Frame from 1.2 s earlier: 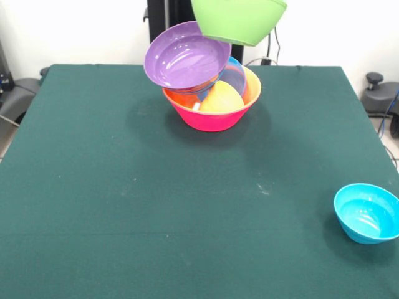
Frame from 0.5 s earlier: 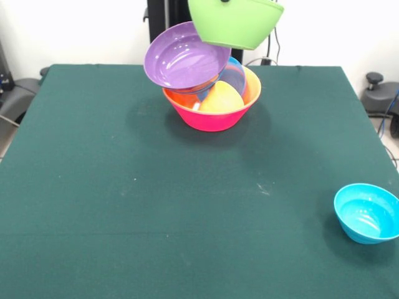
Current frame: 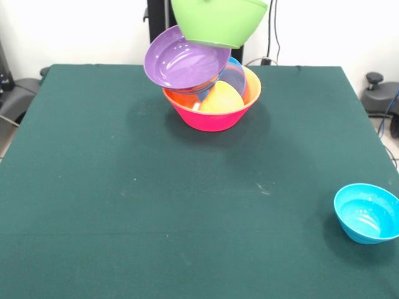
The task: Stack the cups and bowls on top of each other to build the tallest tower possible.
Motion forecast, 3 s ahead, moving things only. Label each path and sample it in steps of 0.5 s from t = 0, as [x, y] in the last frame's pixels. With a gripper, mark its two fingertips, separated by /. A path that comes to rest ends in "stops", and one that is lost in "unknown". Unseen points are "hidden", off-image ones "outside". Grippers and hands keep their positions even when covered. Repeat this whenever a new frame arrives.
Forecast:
green bowl: [218, 17] [203, 16] [205, 30] [203, 39] [200, 48] [196, 55] [189, 55]
gripper: outside outside [200, 6]/[200, 6] [196, 18]/[196, 18] [194, 25]/[194, 25] [193, 37]/[193, 37] [184, 37]/[184, 37]

